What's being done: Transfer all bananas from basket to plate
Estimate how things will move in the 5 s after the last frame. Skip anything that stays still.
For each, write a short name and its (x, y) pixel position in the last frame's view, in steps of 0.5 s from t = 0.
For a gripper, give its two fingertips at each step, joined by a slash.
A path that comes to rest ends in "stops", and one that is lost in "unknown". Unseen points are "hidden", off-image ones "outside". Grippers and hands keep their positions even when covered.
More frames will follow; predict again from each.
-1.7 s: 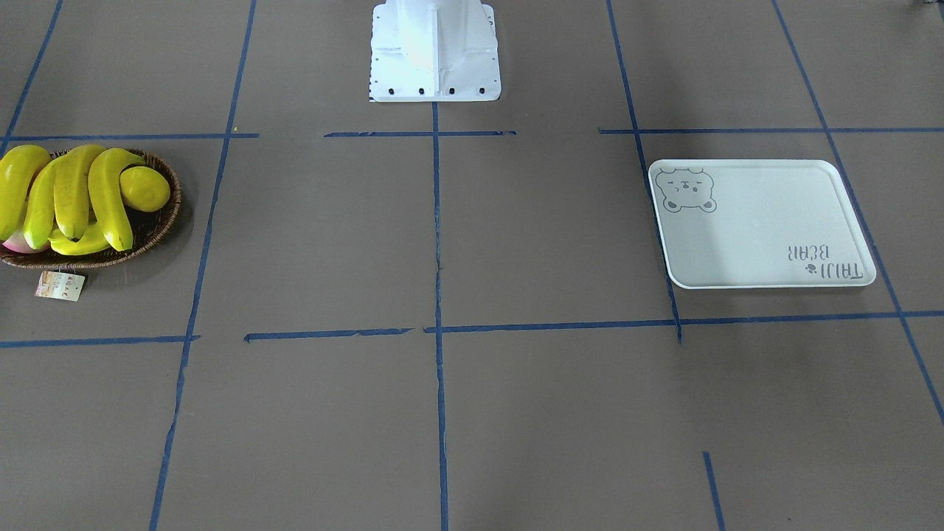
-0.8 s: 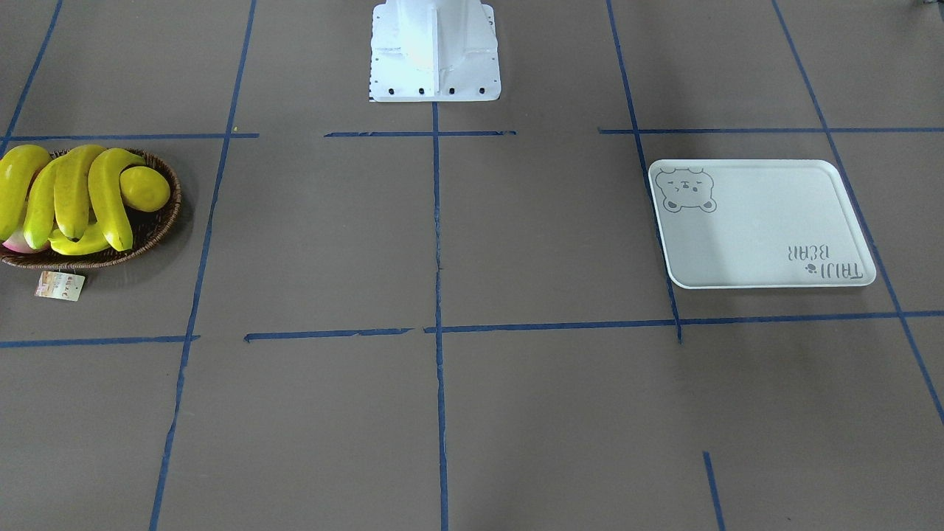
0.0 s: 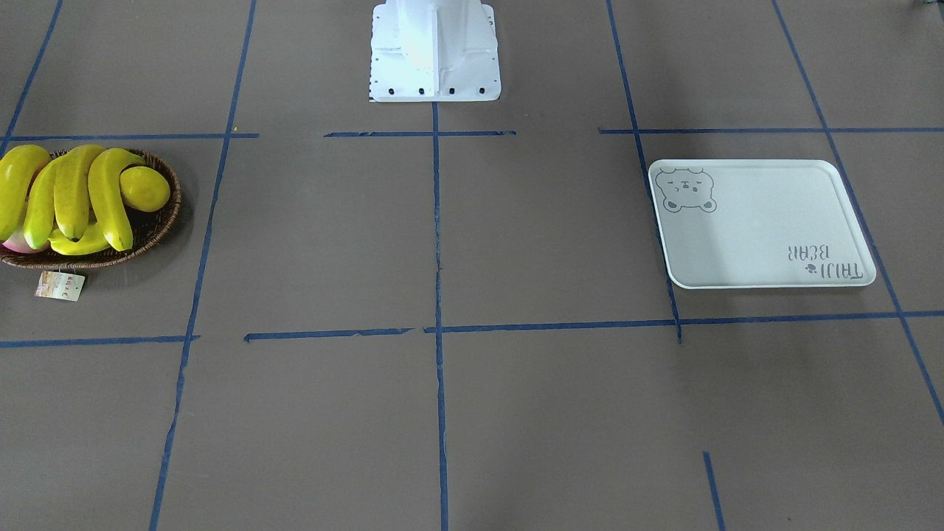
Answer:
robot's right gripper: outside outside outside outside outside outside outside (3, 163)/outside (32, 163)/outside (49, 165)/outside (45, 168)/(10, 171)

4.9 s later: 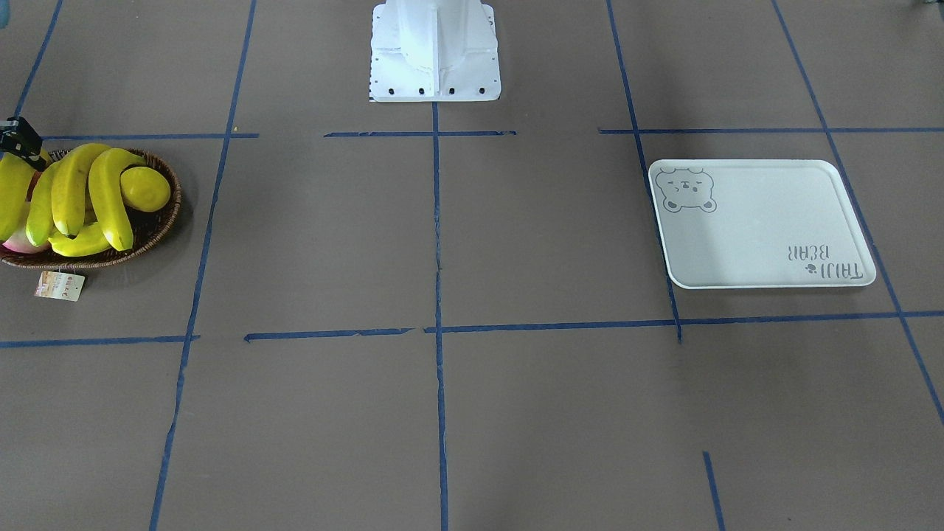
yellow banana: (10, 190) (7, 166) (4, 142) (52, 132) (153, 137) (254, 142) (337, 137) (396, 118) (421, 108) (444, 99) (445, 99)
robot's left gripper: outside outside outside outside outside (927, 194)/(881, 185) (757, 221)/(721, 215) (593, 190)/(559, 188) (506, 146)/(467, 137) (468, 121)/(426, 109) (455, 113)/(416, 99)
robot's right gripper: (48, 167)/(4, 170) (32, 168)/(8, 170) (14, 150)/outside outside (93, 130)/(63, 139) (279, 126)/(252, 134) (370, 105)/(346, 115) (421, 90)/(399, 102) (458, 74)/(437, 88) (468, 65)/(447, 80) (470, 63)/(448, 78)

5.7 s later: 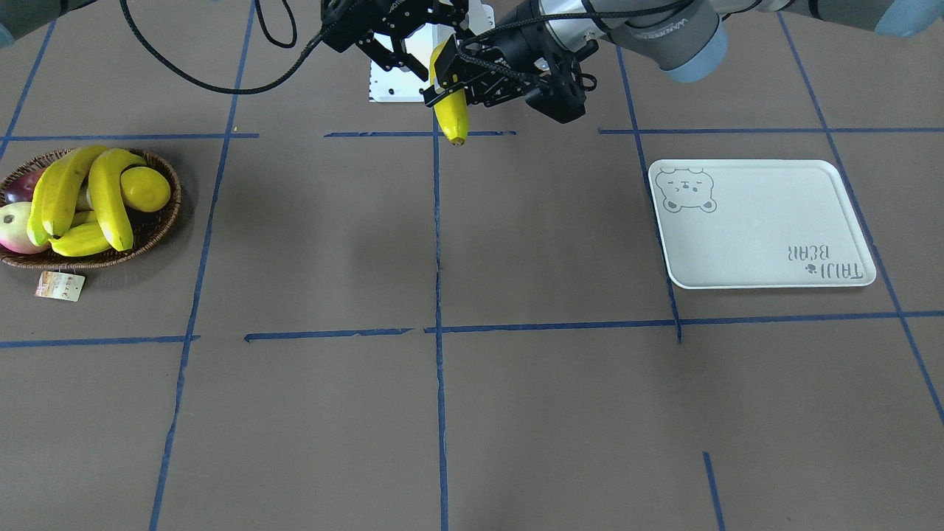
yellow banana: (450, 94) (500, 132) (626, 180) (752, 209) (824, 212) (837, 212) (836, 211) (818, 226) stops
robot's left gripper: (445, 110)/(426, 101) (473, 135)/(455, 130) (608, 209)/(591, 208) (784, 226)/(766, 229) (838, 231)/(820, 235) (845, 231)/(827, 236) (840, 229)/(822, 233) (830, 228)/(808, 233) (838, 221)/(792, 229) (824, 204)/(775, 208) (815, 194)/(765, 198)
robot's right gripper: (477, 48)/(435, 78) (473, 27)/(425, 66) (438, 53)/(388, 87) (400, 82)/(347, 105) (389, 89)/(335, 109) (361, 96)/(308, 114) (359, 97)/(306, 114) (353, 100)/(300, 117) (334, 111)/(282, 125) (187, 135)/(128, 147) (94, 146)/(31, 155)

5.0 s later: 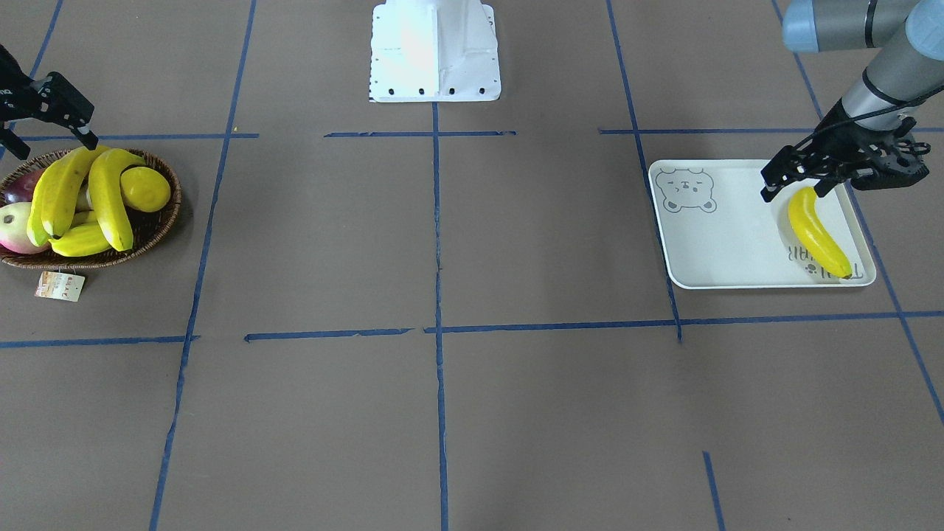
curved yellow banana: (65, 186) (65, 186) (65, 186) (65, 186) (65, 186) (67, 186) (70, 187) (68, 181) (60, 174) (52, 168) (91, 163)
robot's left gripper: (815, 194)/(765, 198) (812, 194)/(763, 198) (807, 196)/(758, 200) (806, 196)/(757, 201) (806, 197)/(757, 201) (806, 196)/(757, 201) (806, 196)/(757, 201) (806, 196)/(757, 201) (807, 197)/(758, 201) (804, 197)/(755, 201) (781, 205)/(732, 208)
robot's right gripper: (93, 147)/(30, 155) (75, 154)/(18, 157) (75, 155)/(29, 157) (86, 156)/(44, 159) (89, 160)/(52, 162) (87, 163)/(63, 165) (89, 165)/(66, 166) (85, 157)/(63, 159) (39, 133)/(15, 136) outside (94, 135)/(71, 148)

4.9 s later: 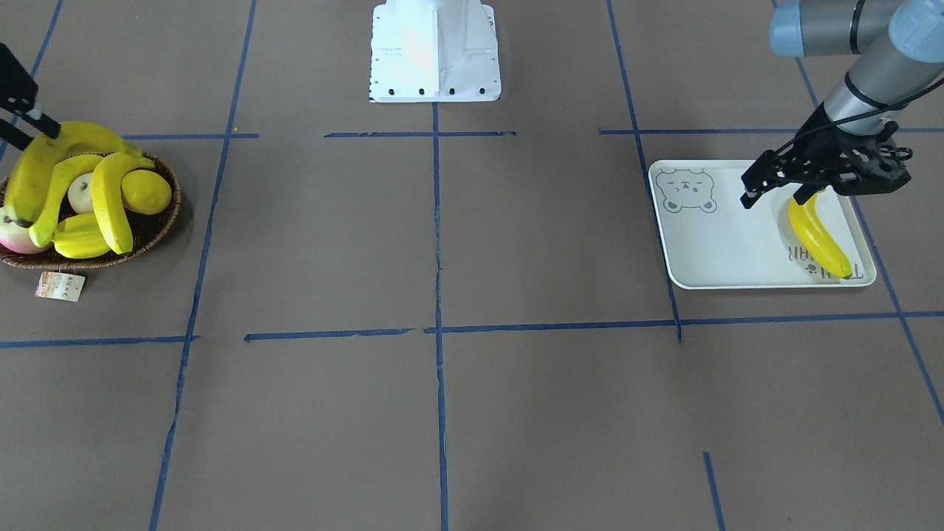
curved yellow banana: (46, 162) (242, 166) (342, 146) (412, 126) (421, 119) (429, 113) (442, 116) (457, 123) (512, 138) (613, 163) (715, 188)
robot's left gripper: (792, 201)/(744, 205) (685, 205)/(643, 207) (581, 193)/(543, 187) (500, 157)/(459, 144) (462, 132)/(418, 113) (448, 122)/(407, 104) (431, 119)/(413, 110) (435, 120)/(419, 113) (528, 172)/(512, 170) (695, 216)/(682, 219) (769, 213)/(756, 218)
robot's right gripper: (51, 133)/(27, 145) (245, 139)/(222, 148) (376, 121)/(353, 129) (422, 97)/(399, 106) (433, 88)/(410, 98) (443, 79)/(420, 91) (444, 78)/(421, 90) (457, 61)/(405, 86) (450, 48)/(394, 77) (418, 72)/(361, 97) (389, 90)/(331, 110)

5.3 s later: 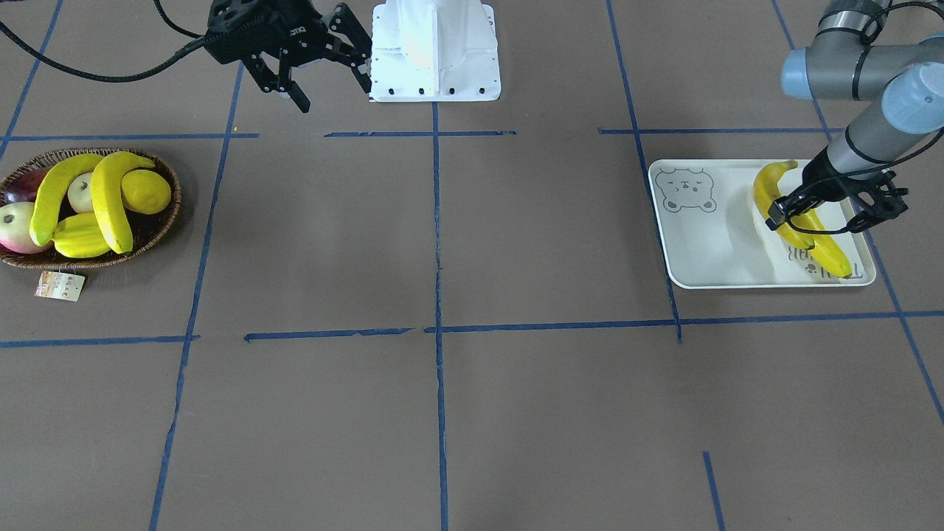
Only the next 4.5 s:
robot's left gripper: (782, 220)/(769, 226) (793, 218)/(762, 227) (787, 207)/(745, 215) (763, 210)/(723, 218) (739, 214)/(700, 223) (711, 212)/(673, 221) stops
robot's right gripper: (368, 92)/(311, 111) (336, 100)/(279, 115) (254, 104)/(194, 115) (184, 115)/(123, 122) (155, 132)/(100, 142) (135, 162)/(84, 172) (130, 170)/(79, 178) (129, 172)/(79, 179) (134, 170)/(89, 177) (127, 171)/(108, 175)

